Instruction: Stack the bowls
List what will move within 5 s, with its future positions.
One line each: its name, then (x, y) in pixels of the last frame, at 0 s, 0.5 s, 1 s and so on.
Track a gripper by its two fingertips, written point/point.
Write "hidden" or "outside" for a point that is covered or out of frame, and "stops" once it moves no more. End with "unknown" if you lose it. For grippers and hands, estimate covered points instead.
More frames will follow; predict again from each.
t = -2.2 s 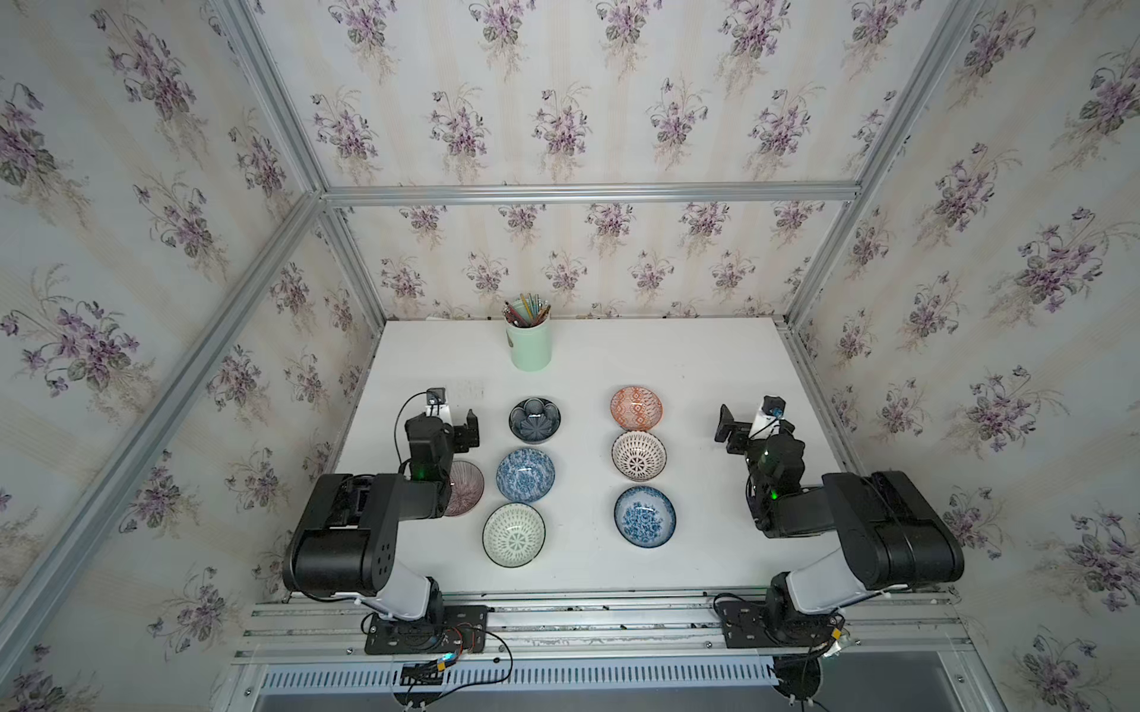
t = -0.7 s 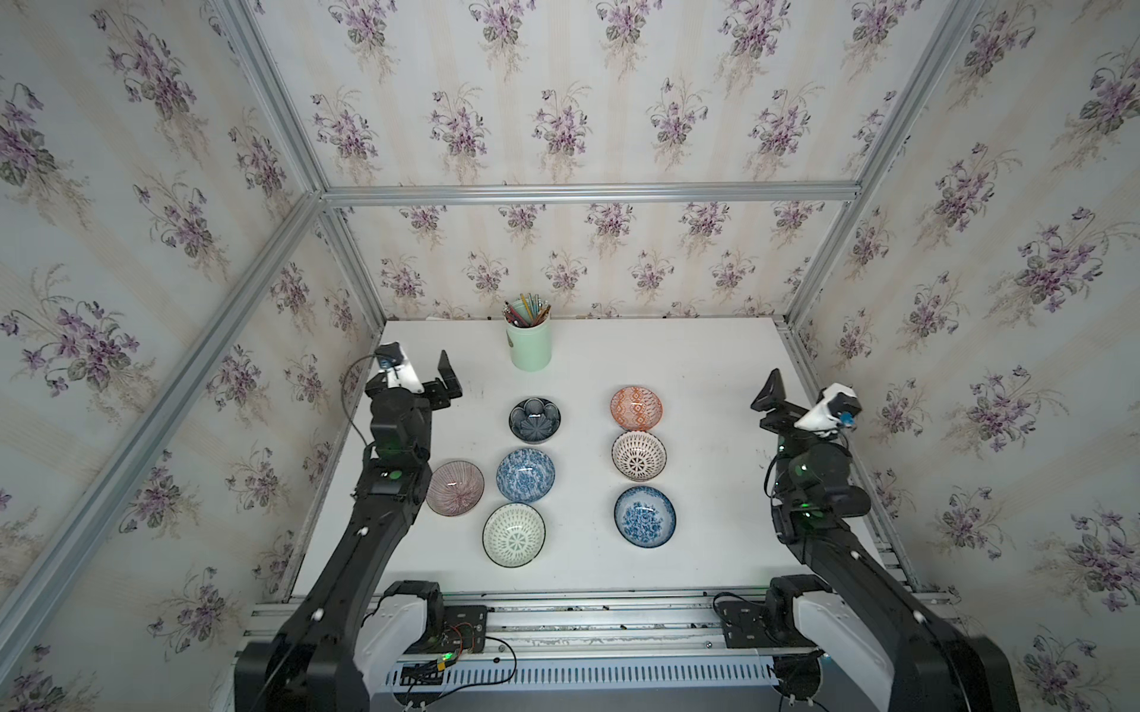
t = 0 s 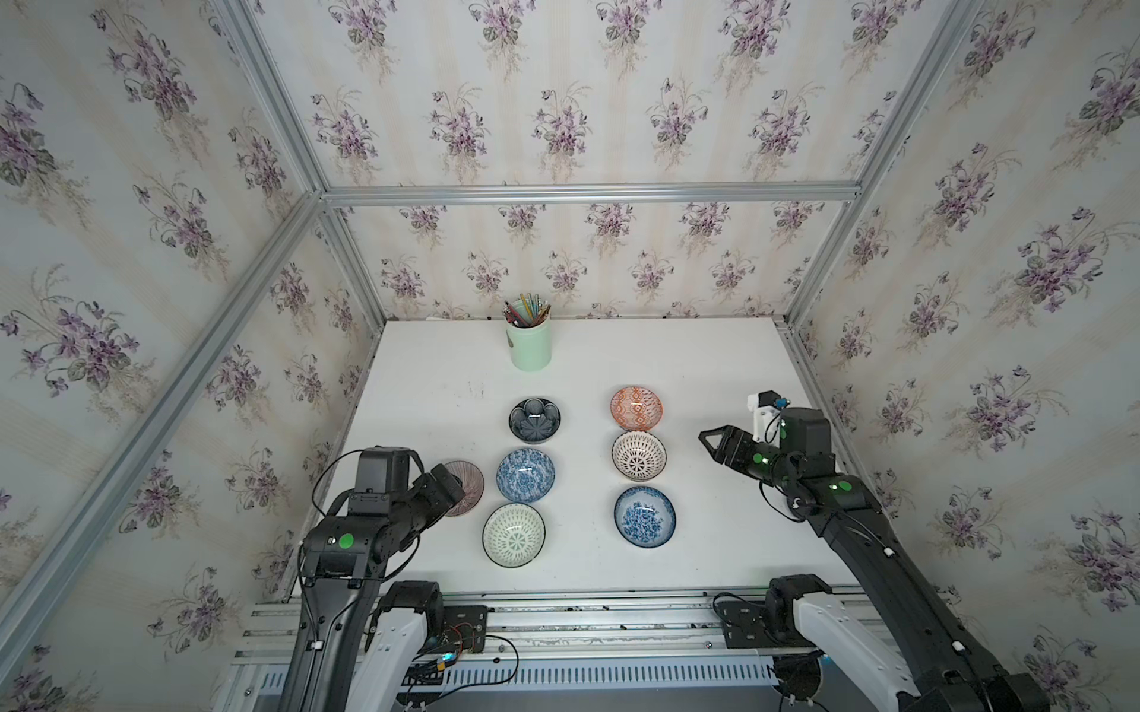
pink glass bowl: (454, 486) (454, 486) (454, 486) (454, 486) (461, 476) (472, 461) (497, 451) (549, 465) (583, 473) (597, 476) (596, 467)
robot's left gripper: (423, 515)/(459, 482) (421, 550)/(454, 513) (424, 535)/(447, 507) (428, 517)/(446, 498) (438, 510)/(443, 504) (430, 498)/(432, 496) (472, 459)/(475, 458) (561, 474)/(563, 474) (570, 471)/(572, 471) (569, 472)/(572, 472) (546, 471)/(588, 471)
robot's right gripper: (701, 435)/(722, 445) (689, 454)/(711, 463) (689, 455)/(709, 465) (688, 456)/(707, 465) (687, 457)/(707, 465) (687, 458)/(706, 466) (681, 438)/(697, 444) (629, 463)/(644, 462) (618, 473)/(631, 472) (622, 471)/(626, 471) (617, 467)/(620, 466)

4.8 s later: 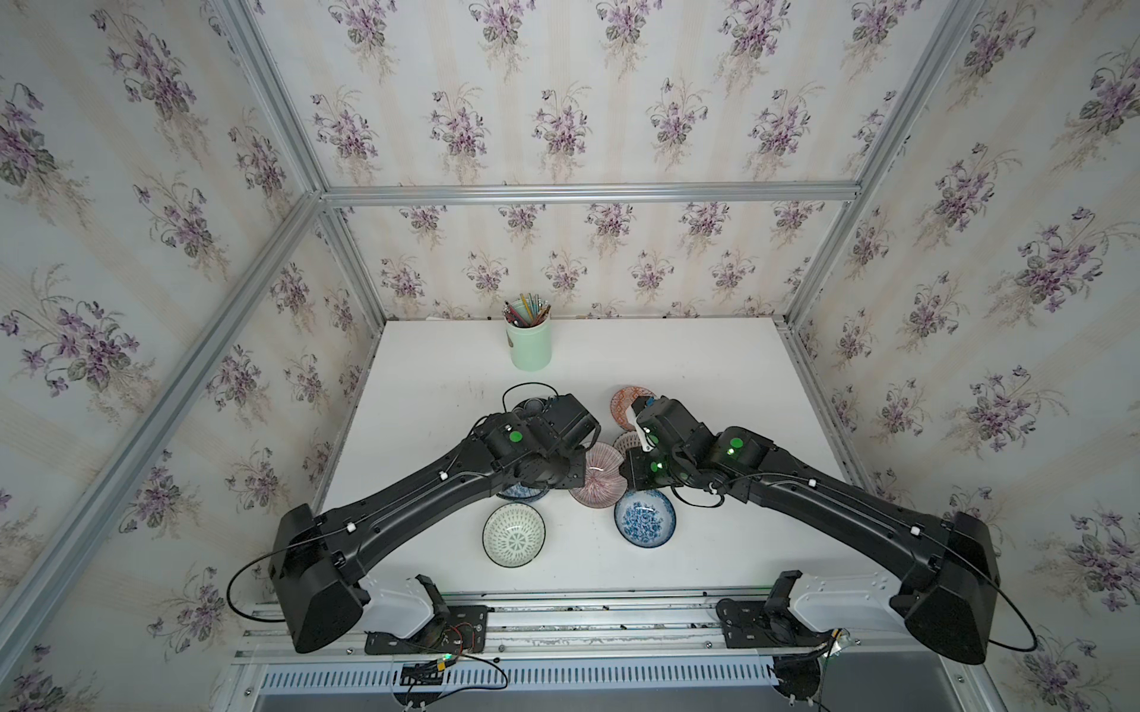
pink glass bowl: (597, 475) (595, 454) (623, 445) (636, 446) stops
robot's left gripper: (567, 473)/(572, 473) (515, 476)/(556, 474) (467, 514)/(505, 507) (463, 523)/(500, 515) stops
robot's right gripper: (621, 470)/(624, 470) (621, 448)/(624, 448) (651, 436)/(654, 436) (665, 445)/(667, 445) (663, 448)/(665, 448) stops

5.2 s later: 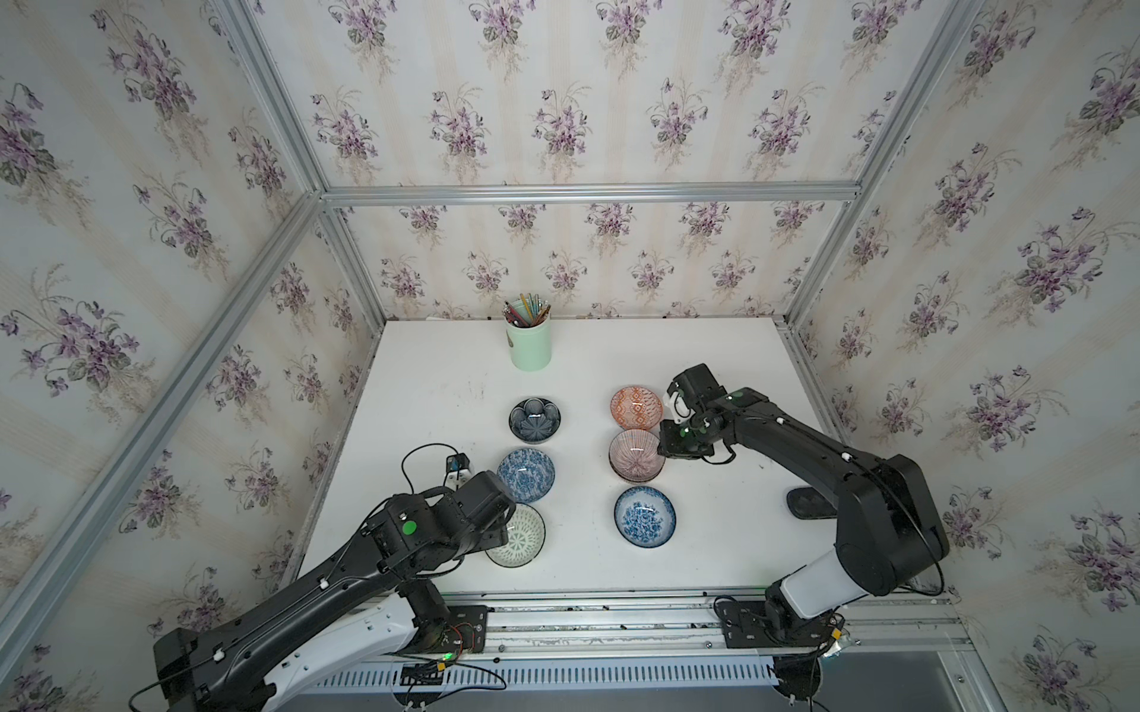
green patterned bowl: (513, 534) (513, 534) (513, 534) (513, 534) (513, 535) (511, 538) (511, 537) (519, 534) (533, 528) (574, 509) (577, 509)
robot's left gripper: (465, 530)/(501, 521) (464, 531)/(501, 522) (464, 532)/(500, 523) (465, 552)/(498, 542) (482, 555)/(494, 551) (481, 556)/(487, 554) (484, 552)/(485, 552) (484, 549)/(485, 548) (505, 531)/(506, 531) (543, 511)/(545, 511) (547, 510)/(549, 510)
robot's right gripper: (659, 451)/(667, 452) (663, 452)/(666, 452) (662, 452)/(665, 452) (659, 445)/(669, 445) (660, 446)/(671, 446) (660, 448)/(668, 448) (659, 449)/(667, 450) (657, 447)/(665, 447) (636, 450)/(642, 449) (611, 483)/(620, 480) (602, 496)/(610, 493)

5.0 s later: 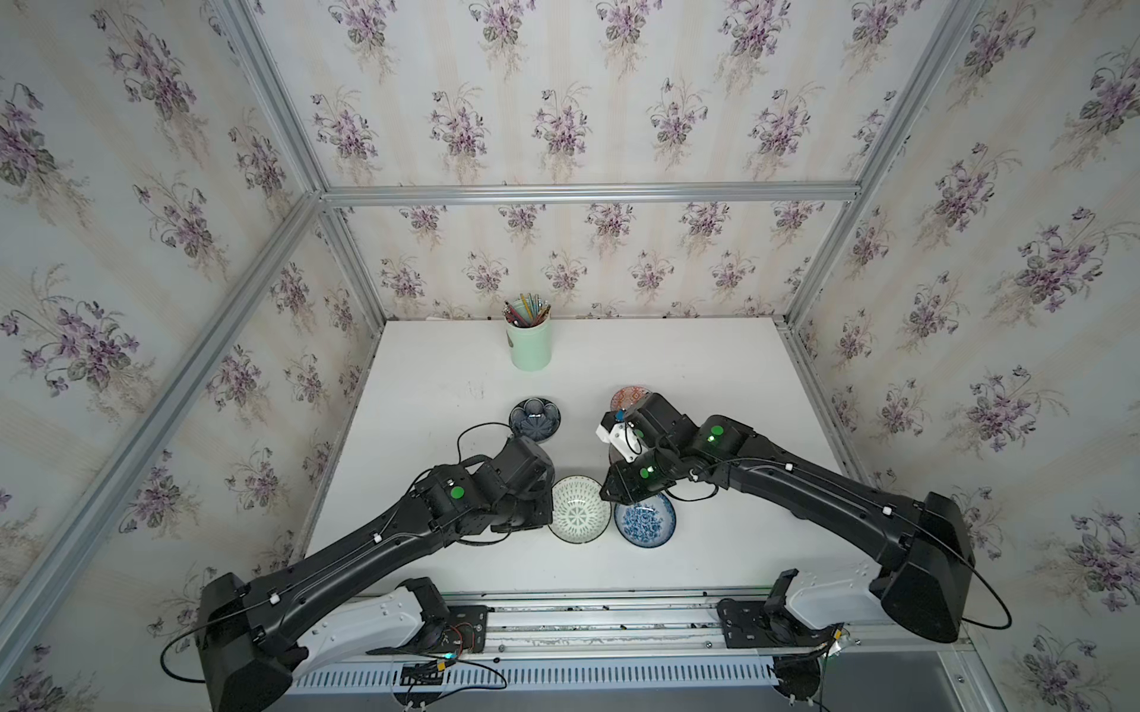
green patterned bowl: (577, 509) (574, 511) (571, 509) (570, 485) (598, 463) (632, 445) stops
robot's left gripper: (547, 510)/(549, 510) (546, 513)/(547, 513) (543, 515)/(545, 514) (504, 508)/(548, 499) (489, 518)/(533, 509) stops
robot's right gripper: (602, 496)/(610, 493) (597, 503)/(606, 499) (597, 501)/(599, 500) (590, 476)/(592, 476) (641, 442)/(643, 442) (658, 444)/(660, 444) stops

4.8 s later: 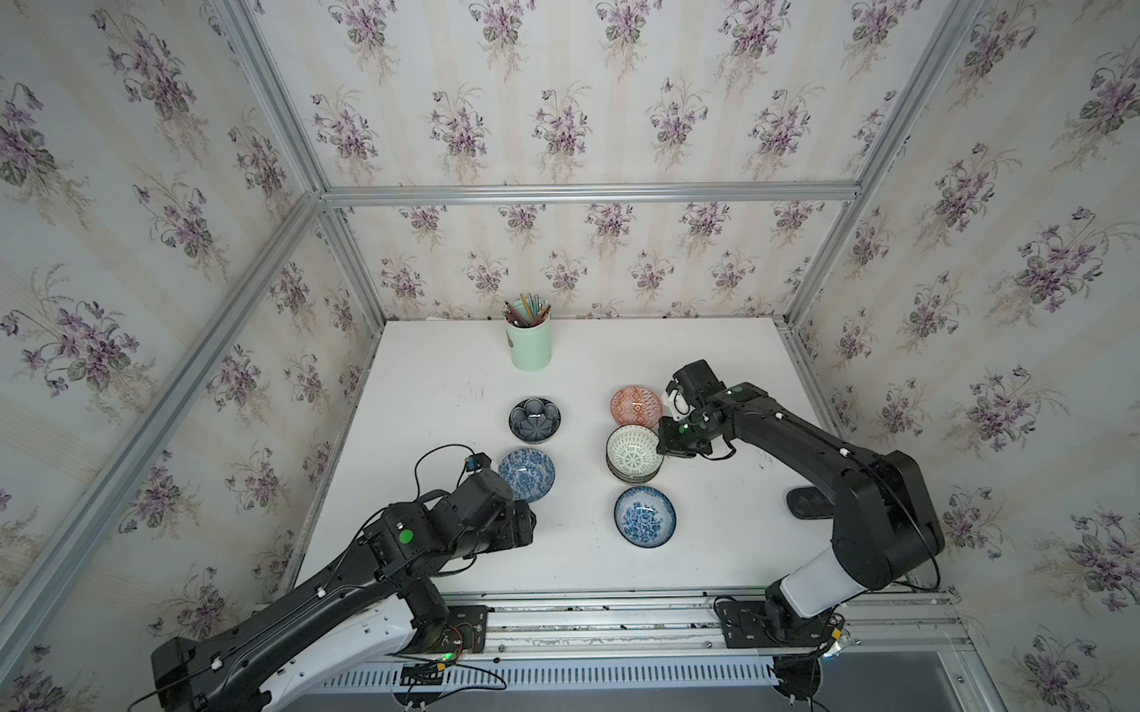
robot's left gripper: (492, 528)/(534, 520) (489, 528)/(532, 520) (487, 528)/(530, 520) (486, 529)/(529, 521) (486, 529)/(529, 521) (478, 486)/(517, 473) (492, 440)/(519, 429) (505, 443)/(518, 438) (507, 437)/(518, 433) (514, 430)/(514, 430) (513, 421)/(514, 420)

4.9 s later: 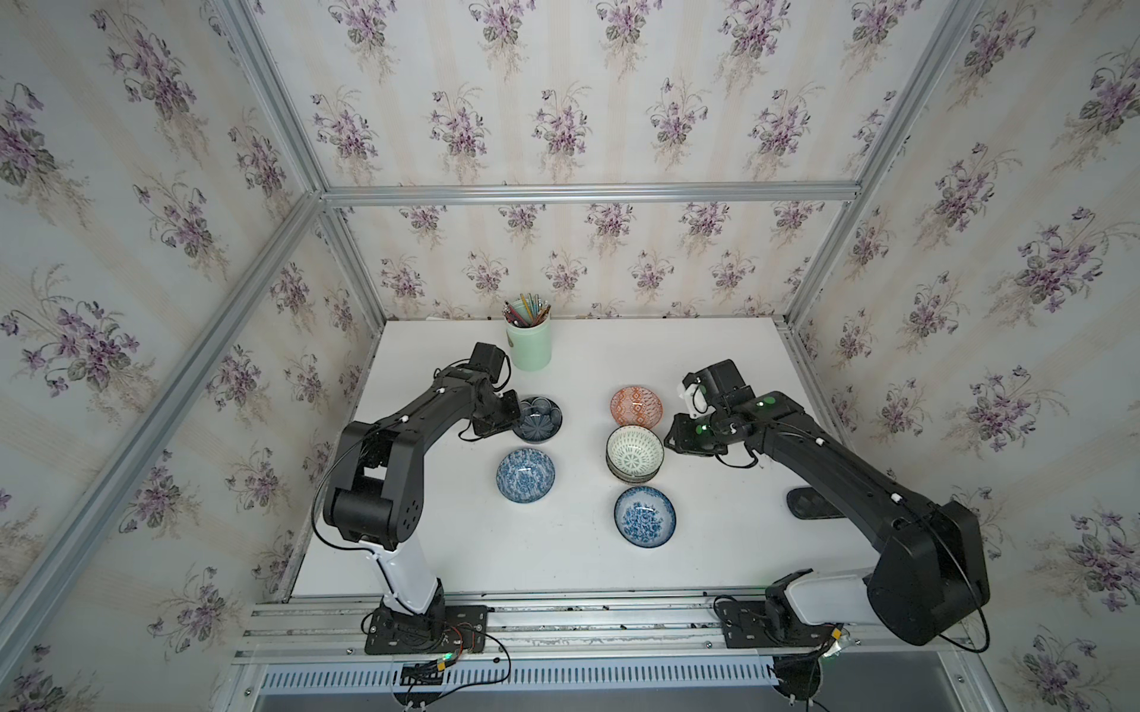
dark navy patterned bowl: (536, 418) (557, 437) (577, 456) (593, 472) (594, 472) (595, 472) (596, 457) (603, 444) (614, 439) (623, 426) (631, 432)
robot's left gripper: (513, 425)/(514, 425) (522, 415)/(523, 414) (557, 461)/(558, 461) (565, 471)/(566, 471) (566, 471)/(567, 471) (567, 471)/(569, 470) (542, 462)/(581, 458) (493, 489)/(531, 483) (487, 501)/(526, 495) stops
robot's right gripper: (665, 443)/(676, 444) (664, 432)/(674, 434) (636, 439)/(647, 438) (616, 462)/(627, 460) (618, 468)/(626, 466) (620, 465)/(622, 465) (614, 455)/(616, 454) (642, 429)/(644, 429) (641, 435)/(643, 435) (642, 430)/(644, 430) (657, 429)/(659, 429)

